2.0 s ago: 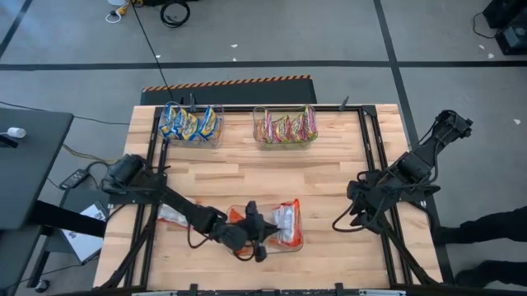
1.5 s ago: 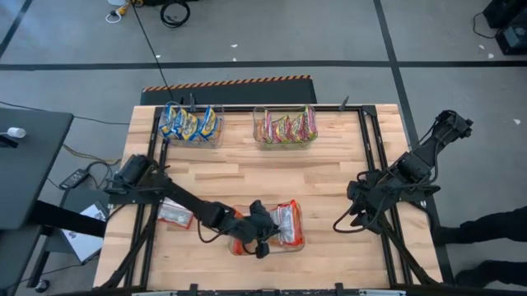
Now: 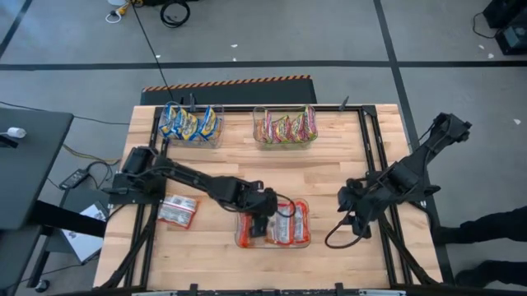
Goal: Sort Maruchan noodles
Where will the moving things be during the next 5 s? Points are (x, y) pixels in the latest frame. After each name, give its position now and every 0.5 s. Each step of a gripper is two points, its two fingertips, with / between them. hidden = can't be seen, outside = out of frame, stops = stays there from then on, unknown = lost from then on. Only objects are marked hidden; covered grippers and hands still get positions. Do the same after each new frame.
orange ramen packet: (178, 210) (178, 210) (178, 210) (178, 210) (178, 210) (178, 210) (178, 209) (180, 208) (190, 205) (200, 202) (207, 200)
robot's left gripper: (268, 209)/(268, 222) (267, 219)/(267, 229) (285, 219)/(285, 229) (282, 217)/(282, 227) (262, 215)/(262, 229) (191, 215)/(188, 227) (174, 212)/(170, 227) (177, 214)/(174, 225) (177, 218)/(177, 218) (206, 216)/(206, 216) (207, 213)/(209, 223)
robot's right gripper: (340, 224)/(339, 212) (328, 219)/(328, 207) (307, 228)/(306, 216) (314, 225)/(313, 213) (326, 216)/(325, 203) (335, 225)/(334, 212) (337, 221)/(338, 209) (333, 212)/(335, 200) (339, 217)/(341, 205) stops

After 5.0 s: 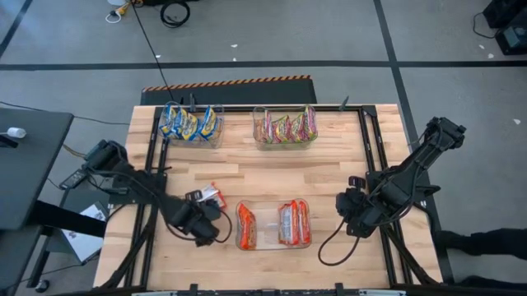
orange ramen packet: (207, 200) (207, 200) (208, 200) (210, 198) (212, 197) (254, 183) (279, 210) (276, 222) (268, 224) (264, 223) (271, 228)
robot's left gripper: (207, 213)/(209, 223) (208, 214)/(213, 225) (207, 207)/(214, 219) (207, 207)/(212, 216) (207, 204)/(207, 205) (251, 176)/(251, 176) (273, 208)/(273, 208) (282, 230)/(282, 230) (263, 221)/(263, 221) (254, 225)/(260, 225) (239, 199)/(247, 202)
robot's right gripper: (340, 214)/(341, 202) (342, 207)/(343, 195) (343, 209)/(345, 197) (345, 211)/(346, 199) (349, 218)/(348, 205) (351, 194)/(347, 182) (353, 190)/(350, 179) (350, 186)/(348, 175) (350, 189)/(347, 178) (338, 202)/(336, 191) (328, 210)/(326, 200)

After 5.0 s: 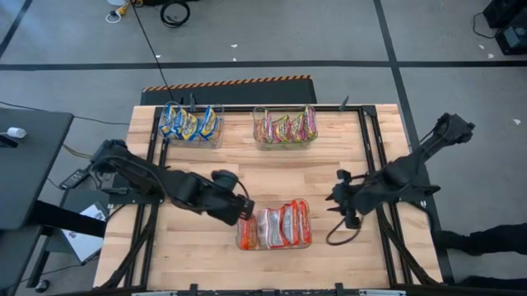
robot's left gripper: (239, 199)/(247, 202) (260, 215)/(268, 219) (276, 230)/(284, 232) (273, 227)/(277, 228) (279, 220)/(280, 220) (289, 220)/(289, 220) (285, 221)/(287, 223) (283, 217)/(287, 221) (281, 212)/(289, 220) (279, 177)/(285, 186) (279, 150)/(280, 150)
robot's right gripper: (328, 210)/(326, 200) (322, 216)/(321, 207) (327, 212)/(326, 203) (327, 213)/(326, 203) (327, 213)/(326, 203) (327, 213)/(326, 204) (329, 218)/(328, 209) (336, 200)/(336, 192) (337, 191)/(337, 183) (331, 189)/(330, 181) (326, 166)/(326, 164)

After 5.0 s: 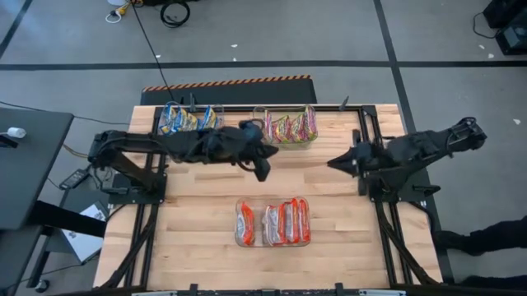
robot's left gripper: (279, 150)/(280, 150) (254, 148)/(254, 148) (233, 140)/(233, 142) (218, 162)/(218, 163) (207, 176)/(207, 177) (206, 170)/(206, 172) (193, 161)/(193, 163) (197, 162)/(197, 163) (194, 142)/(194, 144) (195, 146)/(195, 148) (190, 151)/(190, 153)
robot's right gripper: (326, 166)/(326, 164) (345, 149)/(345, 148) (331, 161)/(331, 159) (337, 170)/(336, 169) (347, 180)/(347, 179) (336, 175)/(336, 174) (332, 164)/(332, 163) (334, 158)/(334, 157) (330, 159)/(330, 158) stops

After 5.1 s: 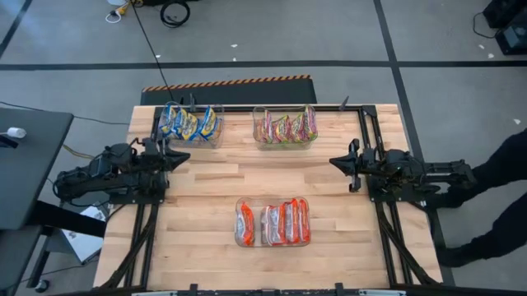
robot's left gripper: (191, 154)/(191, 156) (192, 153)/(192, 154) (204, 170)/(204, 172) (204, 166)/(204, 168) (200, 165)/(200, 166) (204, 171)/(204, 173) (204, 168)/(204, 170) (198, 159)/(198, 161) (203, 163)/(203, 165) (203, 171)/(203, 172) (206, 166)/(206, 167)
robot's right gripper: (329, 160)/(329, 159) (329, 163)/(329, 162) (328, 164)/(328, 163) (329, 169)/(328, 168) (328, 162)/(328, 161) (327, 173)/(327, 172) stops

